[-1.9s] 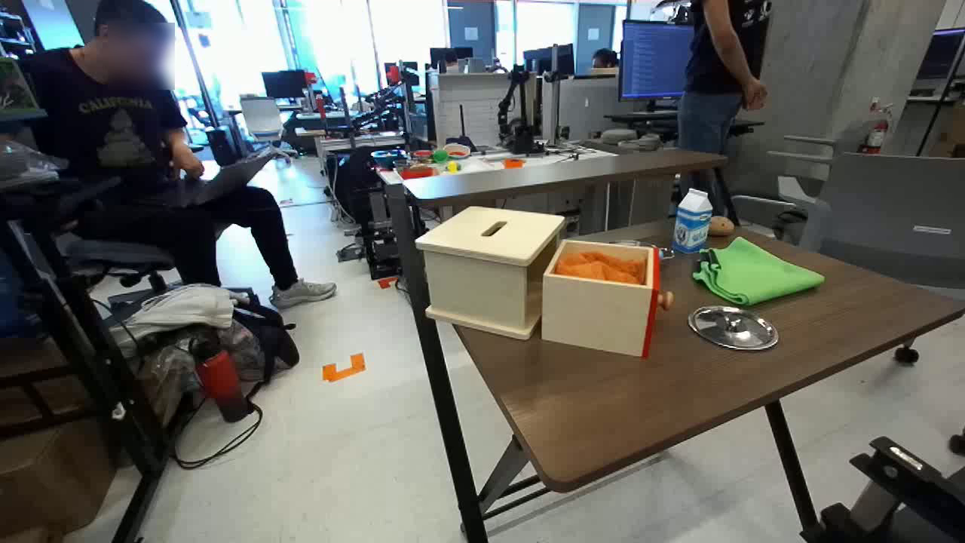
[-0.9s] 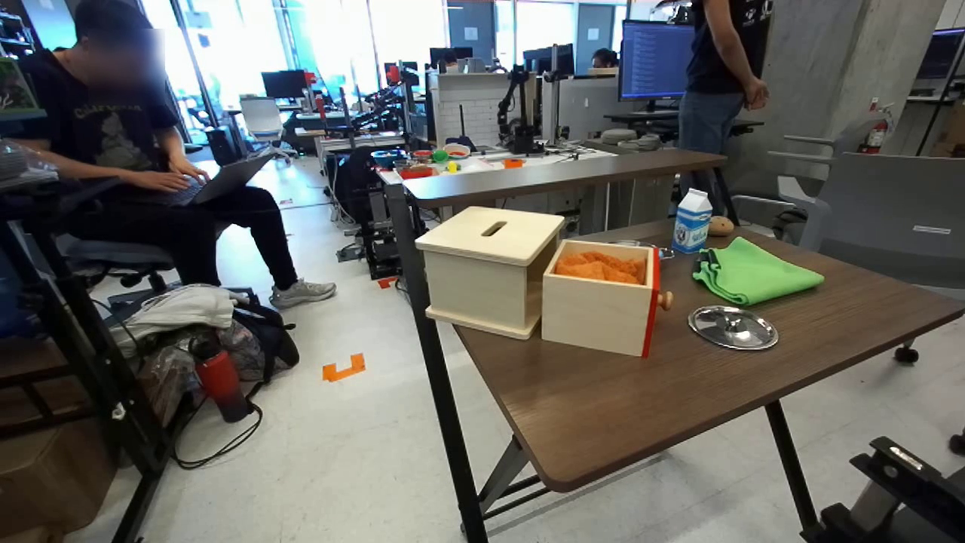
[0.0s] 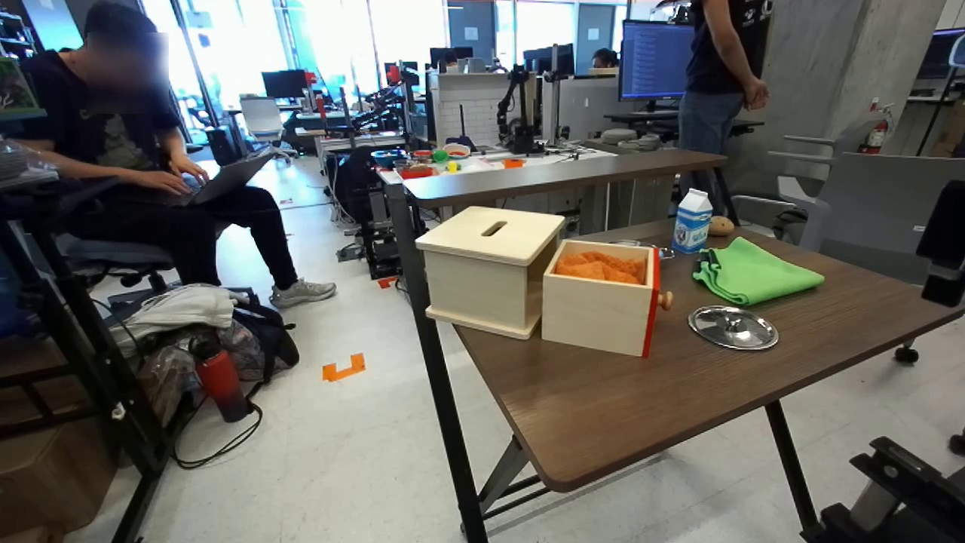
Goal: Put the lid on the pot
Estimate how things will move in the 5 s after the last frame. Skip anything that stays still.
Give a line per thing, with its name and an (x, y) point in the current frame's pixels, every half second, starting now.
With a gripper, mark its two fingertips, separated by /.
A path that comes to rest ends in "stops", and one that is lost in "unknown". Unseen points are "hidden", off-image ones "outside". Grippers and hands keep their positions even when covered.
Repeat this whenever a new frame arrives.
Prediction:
gripper: outside/(943, 302) outside/(937, 298) (905, 264)/(849, 291) (806, 296)/(751, 316) (750, 299)/(698, 314) (730, 314)/(694, 324) (711, 314)/(693, 319) (707, 306)/(678, 314) (702, 312)/(677, 319) (704, 311)/(680, 317) (714, 305)/(690, 312)

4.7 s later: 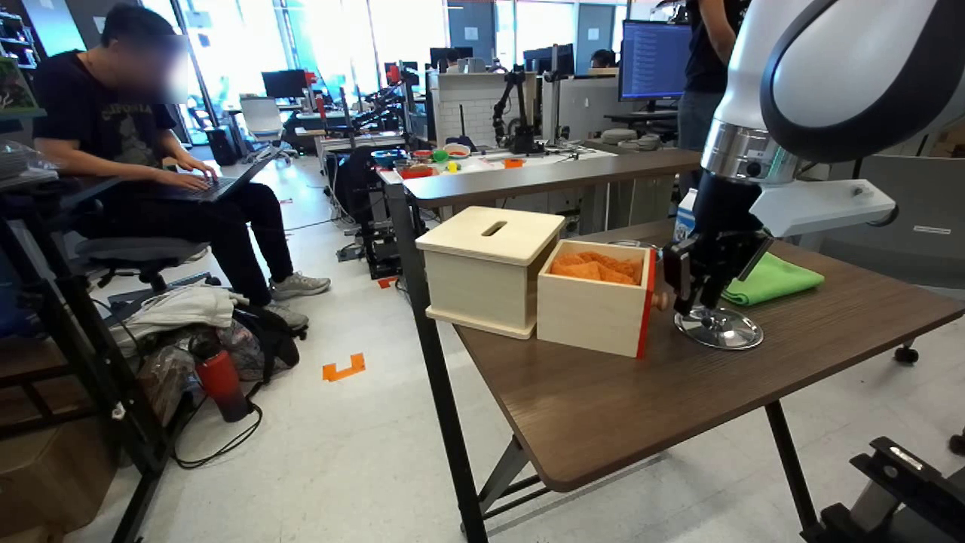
silver metal pot lid: (719, 327) (719, 327) (719, 327) (720, 327) (720, 325) (716, 327) (716, 327) (719, 324) (715, 315) (707, 286) (701, 256)
gripper: (705, 305)/(681, 312) (727, 310)/(702, 317) (736, 315)/(712, 323) (731, 318)/(714, 324) (734, 316)/(720, 320) (749, 307)/(708, 320) (750, 307)/(707, 322) (736, 322)/(720, 328) (730, 320)/(720, 324) (716, 283)/(706, 287) (717, 253)/(706, 255)

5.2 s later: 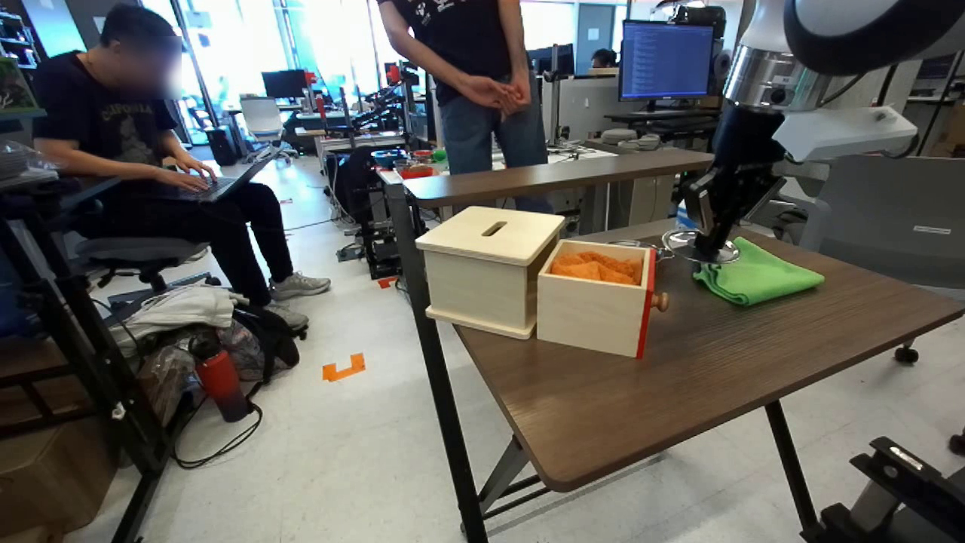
silver metal pot lid: (700, 246) (680, 247) (661, 247) (645, 245) (635, 245) (629, 246) stops
gripper: (713, 246)/(702, 249) (691, 248)/(680, 251) (669, 244)/(658, 246) (653, 246)/(643, 248) (640, 248)/(631, 250) (633, 249)/(623, 250) (631, 249)/(621, 251) (631, 249)/(621, 251) (630, 250)/(620, 252) (638, 251)/(619, 255) (655, 253)/(618, 260)

